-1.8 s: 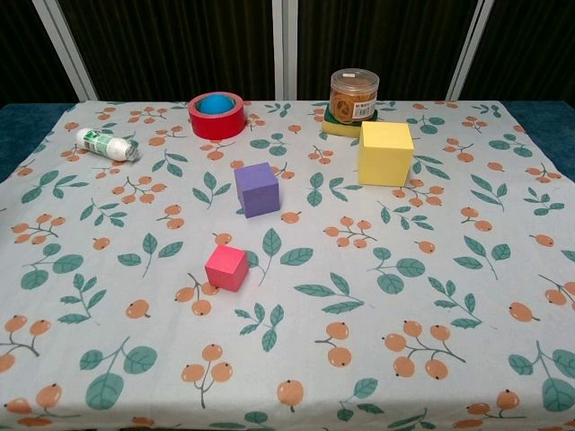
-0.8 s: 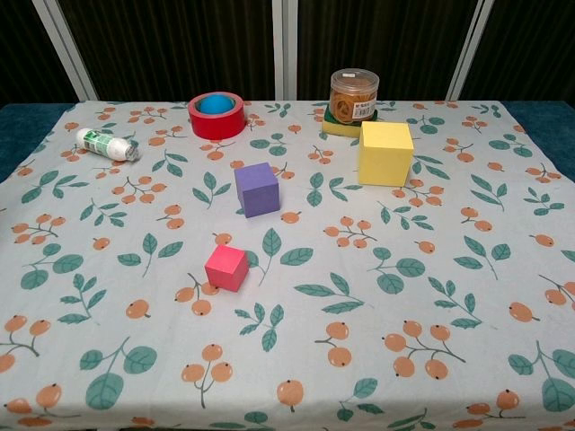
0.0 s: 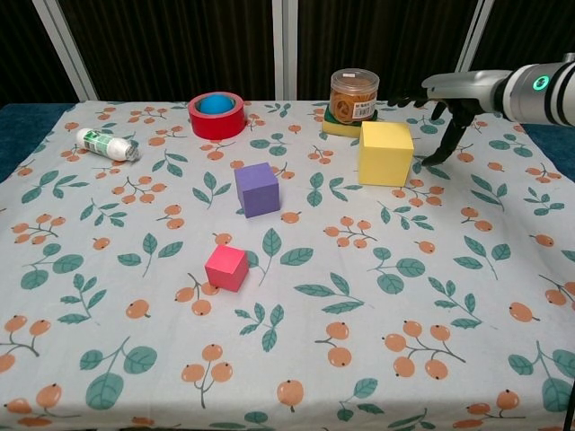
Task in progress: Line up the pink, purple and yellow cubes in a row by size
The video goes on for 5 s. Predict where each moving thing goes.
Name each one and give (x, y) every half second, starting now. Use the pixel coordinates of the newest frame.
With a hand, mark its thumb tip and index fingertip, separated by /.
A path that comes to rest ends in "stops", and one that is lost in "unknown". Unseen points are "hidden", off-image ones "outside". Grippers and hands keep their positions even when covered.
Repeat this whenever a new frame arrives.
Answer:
yellow cube: (385, 154) (363, 141) (323, 141) (305, 149) stops
left robot hand: outside outside outside outside outside outside (136, 140)/(165, 74) (179, 166)/(202, 108) (239, 198)/(253, 150) (252, 203)/(261, 160) (254, 203)/(257, 164)
right robot hand: (424, 163)/(389, 103) (384, 147)/(357, 105) (335, 145)/(313, 109) (322, 156)/(293, 104) (324, 160)/(277, 89) outside outside outside outside outside outside

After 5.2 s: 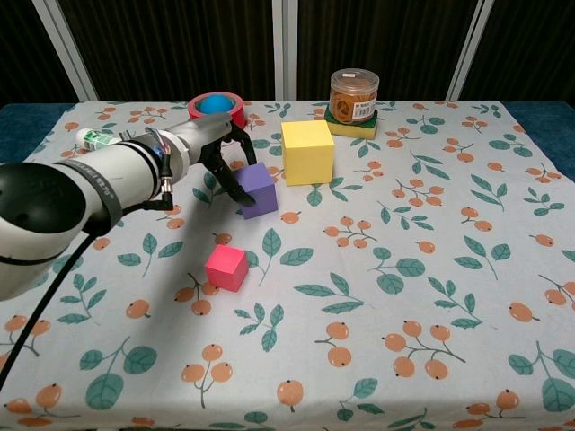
purple cube: (255, 190) (238, 160) (260, 153) (267, 161) (269, 163) (269, 163) (275, 163) stops
left robot hand: (252, 202)/(253, 164) (235, 171)/(240, 134) (255, 163)/(261, 127) (263, 168)/(273, 135) (250, 162)/(267, 115) (242, 160)/(263, 109) (255, 162)/(277, 111) (243, 154)/(272, 97) (204, 214)/(252, 159) (201, 275)/(243, 227) (217, 287)/(245, 247)

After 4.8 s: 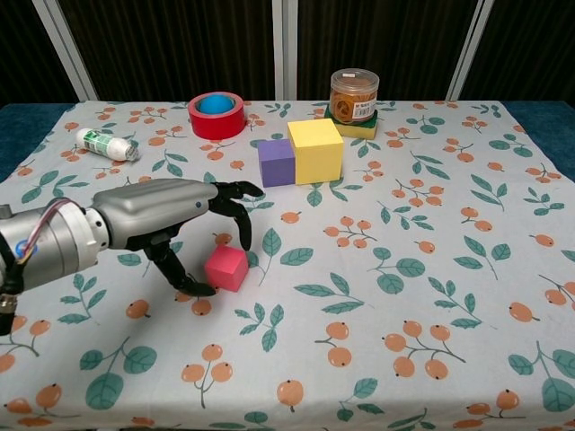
pink cube: (226, 268) (226, 268) (216, 216) (211, 171) (226, 158) (235, 165) (236, 170) (236, 170) (236, 170) (241, 170) (247, 170)
left robot hand: (214, 292)/(246, 248) (222, 280)/(244, 247) (214, 227)/(229, 197) (211, 180)/(220, 153) (229, 164)/(232, 141) (238, 169)/(241, 147) (241, 171)/(243, 151) (220, 167)/(234, 113) (208, 165)/(225, 101) (223, 171)/(240, 107) (233, 173)/(249, 110)

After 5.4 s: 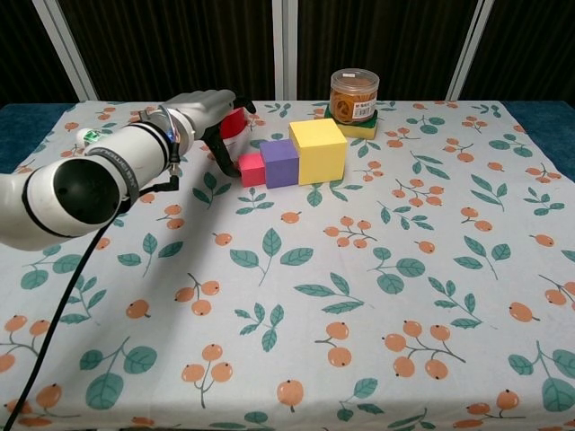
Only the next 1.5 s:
left robot hand: (239, 174)/(253, 111) (199, 149)/(209, 82) (146, 114)/(153, 43) outside

